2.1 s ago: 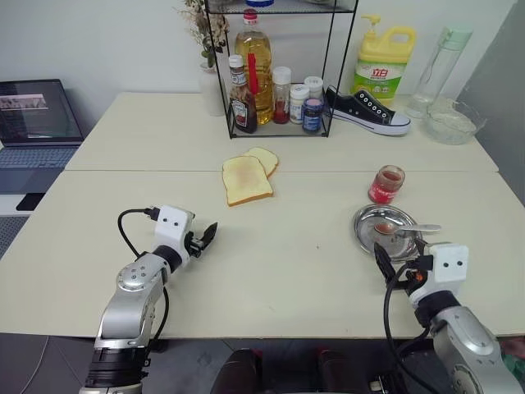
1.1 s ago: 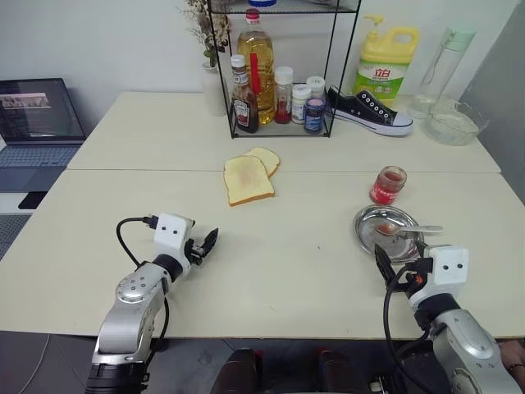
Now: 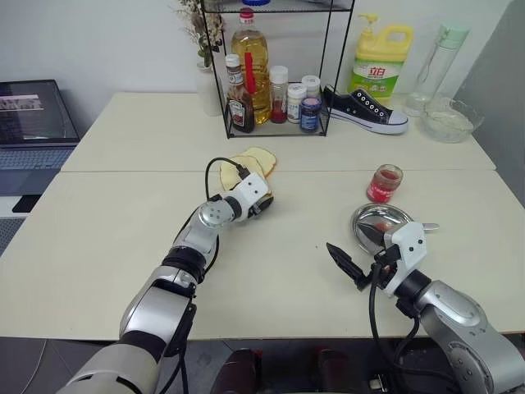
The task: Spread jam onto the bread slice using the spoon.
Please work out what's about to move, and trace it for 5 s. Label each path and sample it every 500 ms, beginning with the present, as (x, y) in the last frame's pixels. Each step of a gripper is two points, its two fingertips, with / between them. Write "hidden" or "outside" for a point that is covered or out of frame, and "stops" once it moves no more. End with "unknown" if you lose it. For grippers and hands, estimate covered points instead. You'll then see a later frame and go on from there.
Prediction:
white bread slice: (247, 181) (246, 180) (252, 188) (269, 228) (276, 248) (277, 251) stops
metal spoon: (405, 228) (405, 228) (405, 228) (405, 228) (405, 228) (405, 228) (404, 228) (401, 225) (399, 224) (399, 223) (401, 212)
left gripper: (255, 179)/(273, 197) (261, 180)/(274, 191) (272, 191)/(276, 194) (288, 235)/(291, 238) (299, 255)/(302, 258) (289, 244)/(295, 261) (276, 222)/(285, 258) (299, 203)/(310, 241) (299, 203)/(309, 242) (298, 205)/(308, 243) (297, 201)/(307, 238)
right gripper: (326, 242)/(358, 223) (328, 238)/(360, 220) (330, 234)/(362, 217) (330, 233)/(362, 217) (334, 232)/(367, 217) (349, 234)/(383, 223) (377, 234)/(406, 232) (423, 222)/(425, 231) (426, 204)/(429, 222) (421, 204)/(425, 222) (421, 198)/(423, 207)

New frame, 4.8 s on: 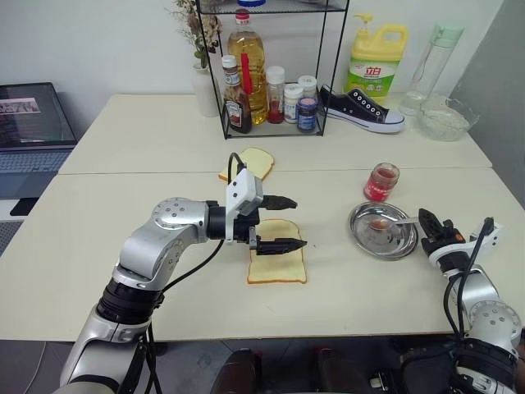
metal spoon: (399, 222) (404, 198) (409, 175) (408, 157) (402, 155) (399, 155) (414, 149) (336, 177) (289, 215) (275, 232) (271, 241)
left gripper: (298, 205)/(308, 243) (297, 193)/(307, 231) (296, 182)/(307, 219) (295, 172)/(307, 209) (295, 171)/(307, 208) (295, 171)/(307, 208) (294, 171)/(306, 208) (251, 205)/(267, 239) (224, 240)/(246, 271) (221, 250)/(244, 281) (221, 252)/(245, 284)
right gripper: (420, 209)/(422, 218) (423, 181)/(424, 190) (425, 154)/(427, 162) (422, 131)/(424, 139) (416, 130)/(418, 138) (416, 131)/(418, 140) (440, 131)/(442, 139) (347, 149)/(349, 154) (286, 191)/(287, 195) (268, 212)/(268, 216) (262, 230)/(262, 234)

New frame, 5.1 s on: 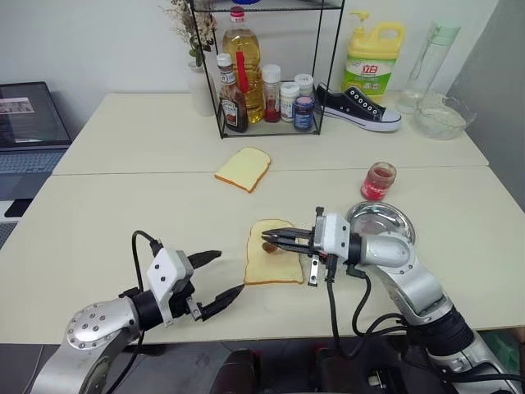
metal spoon: (270, 243) (277, 244) (275, 248) (273, 251) (272, 250) (281, 231) (285, 225) (288, 226) (281, 240) (283, 236) (284, 247)
right gripper: (262, 233)/(262, 237) (269, 237)/(269, 241) (267, 240)/(266, 245) (265, 245)/(265, 250) (265, 245)/(265, 249) (273, 224)/(273, 228) (277, 218)/(277, 222) (290, 199)/(290, 203) (288, 211)/(288, 214) (290, 209)/(291, 212) (290, 217)/(291, 221)

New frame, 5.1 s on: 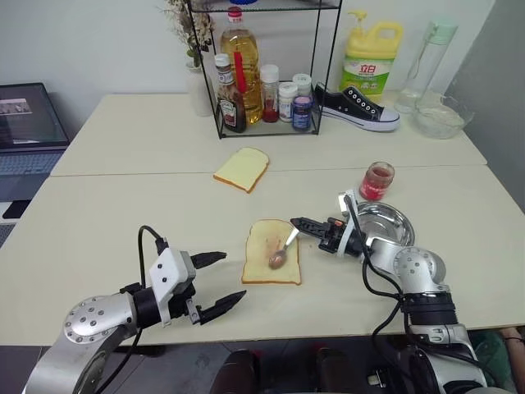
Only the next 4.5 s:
metal spoon: (284, 249) (284, 232) (281, 231) (283, 233) (312, 222) (398, 212) (412, 221) (405, 221) stops
left gripper: (227, 254)/(247, 290) (226, 256)/(246, 291) (226, 255)/(246, 289) (229, 252)/(249, 287) (246, 238)/(263, 276) (303, 205)/(312, 245) (320, 205)/(328, 242) (319, 205)/(326, 241) (280, 201)/(294, 229) (188, 205)/(220, 210)
right gripper: (290, 219)/(291, 222) (287, 201)/(289, 204) (283, 199)/(285, 202) (283, 200)/(285, 203) (319, 187)/(320, 192) (419, 185)/(420, 193) (440, 202)/(438, 210) (433, 202)/(432, 212) (445, 205)/(451, 214) (394, 240)/(432, 238)

